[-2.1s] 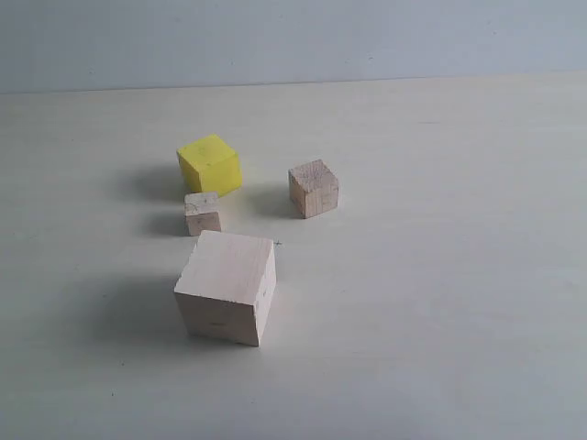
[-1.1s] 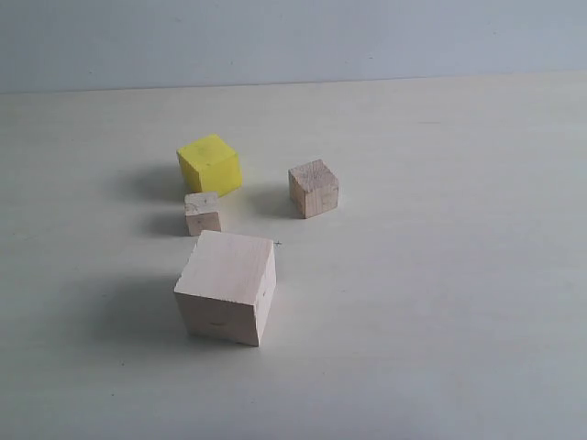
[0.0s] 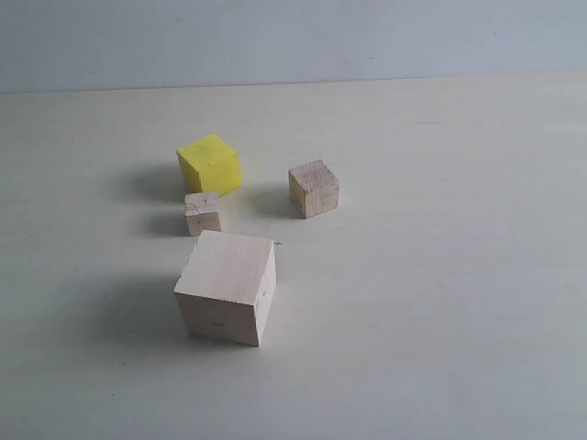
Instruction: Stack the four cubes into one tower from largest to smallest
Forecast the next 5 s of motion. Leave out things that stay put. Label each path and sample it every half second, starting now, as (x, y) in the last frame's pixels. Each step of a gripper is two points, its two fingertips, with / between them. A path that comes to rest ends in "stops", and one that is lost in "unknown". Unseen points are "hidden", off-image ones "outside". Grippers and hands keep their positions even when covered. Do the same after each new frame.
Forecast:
large wooden cube: (227, 287) (227, 287) (227, 287) (227, 287) (227, 287) (227, 287) (227, 287) (230, 284) (252, 267) (277, 249) (279, 238)
robot's left gripper: outside outside outside (26, 199)/(26, 199) (34, 203)/(34, 204) (77, 268)/(77, 268) (165, 365)/(165, 365) (202, 340)/(202, 340) (222, 303)/(222, 303) (274, 285)/(274, 285) (313, 277)/(314, 278)
robot's right gripper: outside outside outside (475, 216)/(475, 216) (448, 203)/(449, 203) (451, 119)/(452, 119) (478, 114)/(478, 114) (476, 118)/(477, 118) stops

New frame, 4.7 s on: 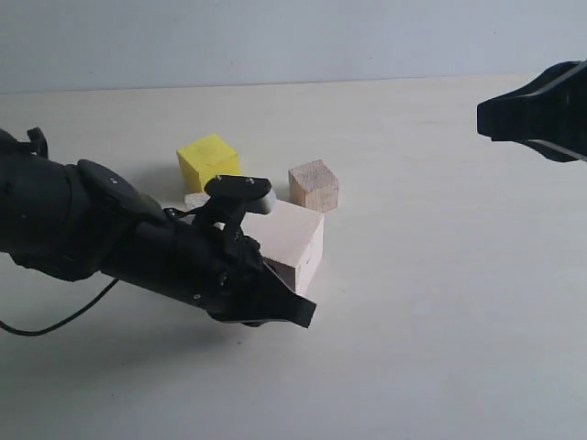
large wooden cube: (278, 245) (280, 233) (276, 223) (275, 222) (273, 220) stops
robot's left gripper: (298, 312)/(298, 312) (306, 274)/(307, 274) (295, 262)/(295, 262) (293, 261)/(294, 261) (289, 257)/(289, 258) (289, 255)/(290, 255) (277, 237)/(278, 237) (179, 29)/(180, 29) (161, 52)/(165, 54) (166, 90)/(203, 122) (191, 113)/(225, 148)
robot's right gripper: (475, 121)/(476, 121) (475, 120)/(476, 120) (475, 120)/(476, 120) (475, 120)/(476, 120) (475, 120)/(476, 120) (475, 120)/(476, 120) (475, 120)/(476, 120) (475, 120)/(476, 120) (475, 120)/(475, 120) (470, 122)/(470, 122) (468, 132)/(469, 132)

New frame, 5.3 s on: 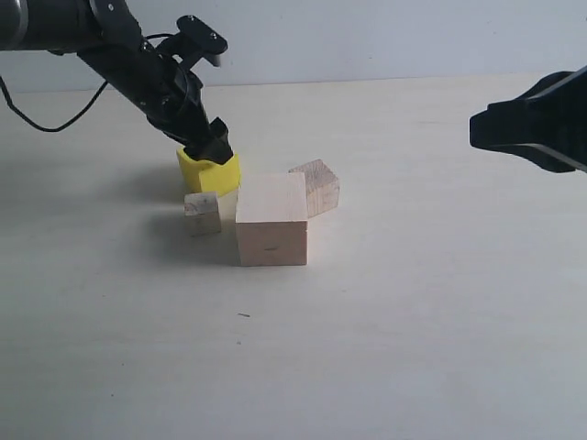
yellow cube: (209, 167) (209, 167) (209, 167) (199, 120) (241, 124) (258, 155) (263, 165) (266, 167) (267, 169) (267, 170) (268, 176)
robot's left gripper: (193, 124)/(226, 159) (194, 130)/(227, 165) (198, 147)/(224, 174) (189, 96)/(213, 128) (246, 92)/(252, 137) (263, 133)/(266, 177) (269, 136)/(271, 180) (274, 141)/(275, 185) (274, 141)/(275, 186) (274, 141)/(275, 186) (275, 148)/(276, 192)
robot's right gripper: (468, 133)/(469, 133) (468, 134)/(469, 134) (468, 134)/(469, 134) (468, 134)/(469, 134) (468, 135)/(469, 135) (468, 146)/(468, 146) stops

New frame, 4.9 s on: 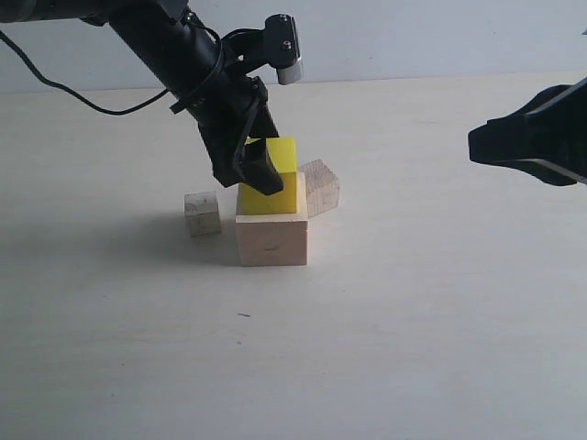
robot's left gripper: (275, 148)/(276, 192) (276, 140)/(280, 197) (280, 102)/(286, 165) (261, 64)/(262, 66) (239, 31)/(239, 32) (209, 16)/(210, 16) (184, 15)/(184, 15) (182, 19)/(183, 20) (179, 26)/(180, 27) (175, 37)/(175, 37) (174, 39)/(174, 39)
robot's right gripper: (468, 147)/(468, 147) (468, 147)/(468, 147) (468, 147)/(469, 147) (485, 127)/(485, 127) (460, 60)/(461, 60) (428, 36)/(428, 35) (363, 89)/(364, 89) (351, 115)/(360, 97) (347, 129)/(364, 97) (341, 150)/(328, 107) (327, 175)/(309, 135)

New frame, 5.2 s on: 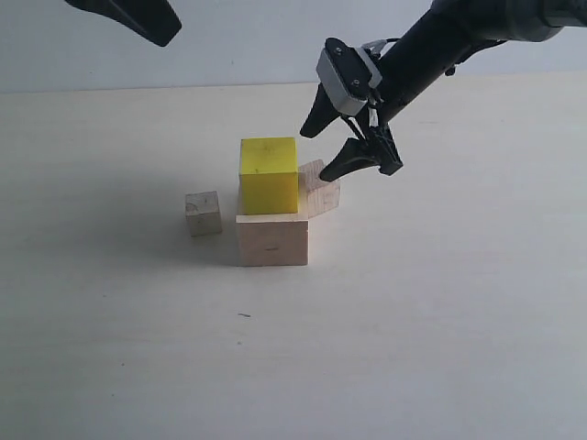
medium wooden cube: (314, 188) (314, 188) (314, 188) (314, 188) (314, 188) (314, 188) (314, 188) (314, 188) (314, 188) (316, 187) (352, 173)
robot's left gripper: (174, 39)/(174, 40) (173, 40)/(174, 40) (172, 40)/(173, 41) (171, 40)/(171, 41) (169, 55)/(170, 55) (171, 60)/(172, 61) (172, 56)/(173, 56) stops
robot's right gripper: (324, 177)/(305, 137) (315, 186)/(298, 146) (320, 181)/(306, 142) (301, 171)/(293, 133) (327, 166)/(323, 130) (330, 140)/(329, 108) (312, 145)/(311, 112) (311, 157)/(310, 124) (313, 161)/(311, 128) (323, 174)/(320, 142) (357, 152)/(365, 126)

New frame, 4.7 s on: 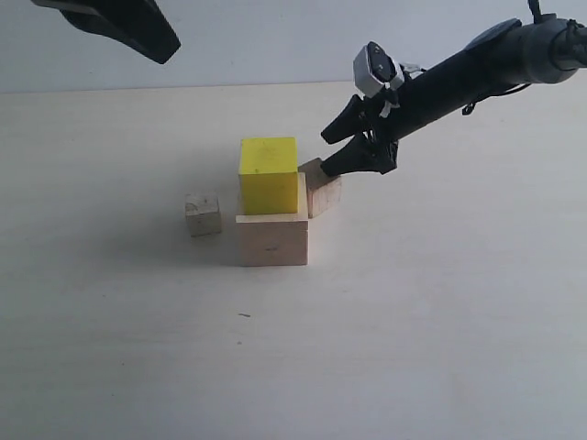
medium wooden cube: (317, 187) (375, 163) (387, 159) (387, 159) (387, 159) (387, 159) (387, 159) (387, 159) (388, 158) (392, 153) (395, 148)
robot's left gripper: (172, 56)/(173, 56) (173, 53)/(174, 54) (175, 49)/(175, 50) (181, 44)/(182, 44) (187, 42)/(187, 43) (188, 43)/(188, 43) (188, 43)/(188, 44) (189, 43)/(189, 43) (188, 52)/(188, 53) stops
robot's right gripper: (327, 173)/(327, 143) (392, 141)/(400, 115) (406, 119)/(408, 86) (391, 82)/(419, 85) (383, 76)/(413, 85) (357, 120)/(383, 117) (361, 118)/(397, 104) (361, 128)/(398, 113) (364, 147)/(399, 131) (363, 147)/(398, 131) (372, 156)/(400, 143)

